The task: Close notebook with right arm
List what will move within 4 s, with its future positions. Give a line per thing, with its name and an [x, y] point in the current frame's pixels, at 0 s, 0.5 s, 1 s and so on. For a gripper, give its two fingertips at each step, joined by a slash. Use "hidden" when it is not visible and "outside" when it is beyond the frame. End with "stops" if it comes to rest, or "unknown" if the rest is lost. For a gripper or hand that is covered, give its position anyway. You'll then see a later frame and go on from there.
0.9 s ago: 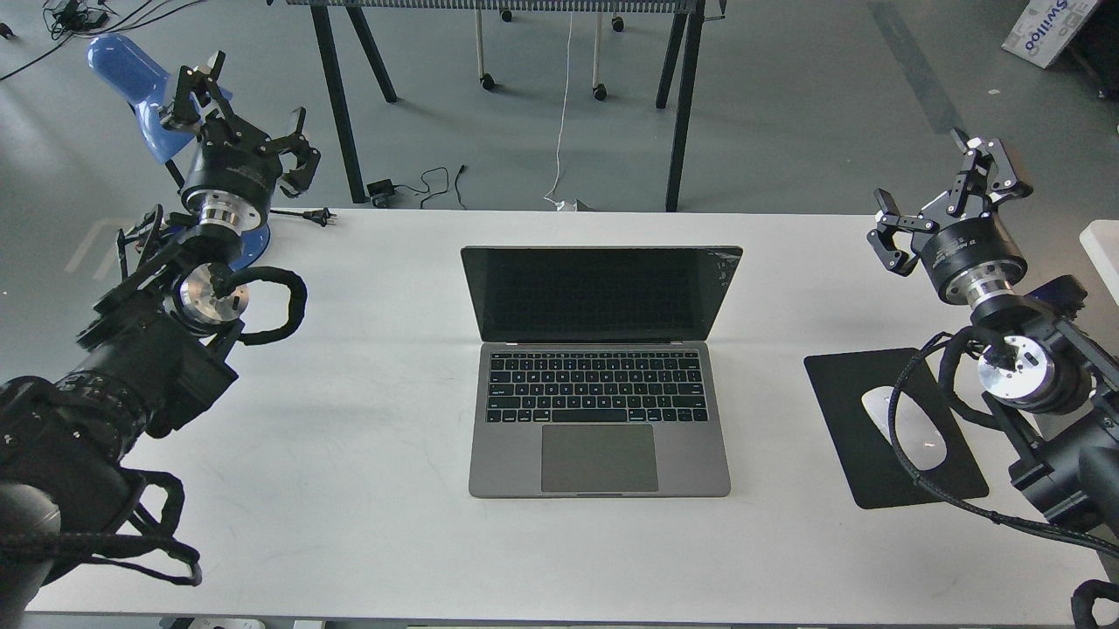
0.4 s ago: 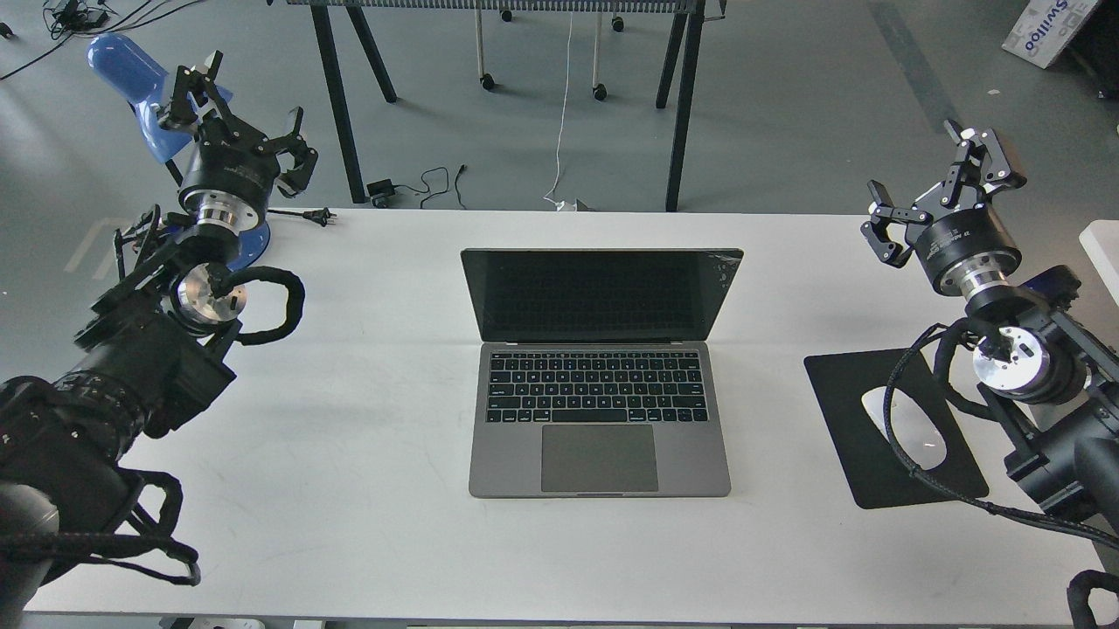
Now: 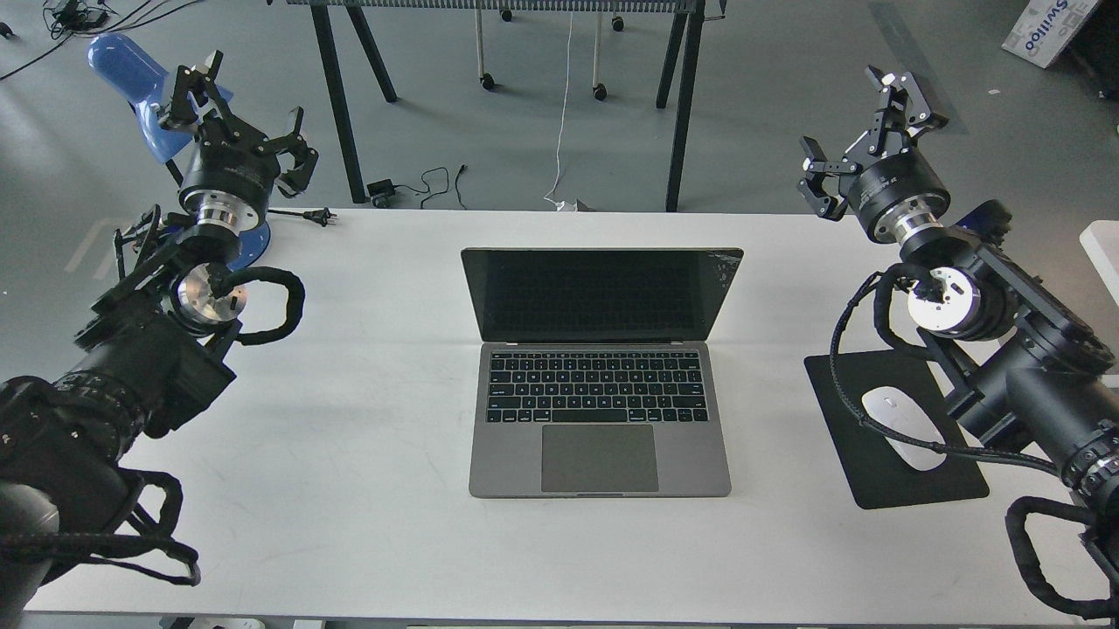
grey laptop: [600, 370] [600, 374] [600, 400] [600, 415] stops
robot's right gripper: [878, 66]/[814, 132] [723, 107]/[679, 175] [732, 158]/[690, 226] [711, 218]/[678, 285] [689, 288]/[667, 354] [690, 314]/[673, 378] [684, 327]/[669, 391] [691, 331]/[676, 394] [691, 333]/[676, 396]

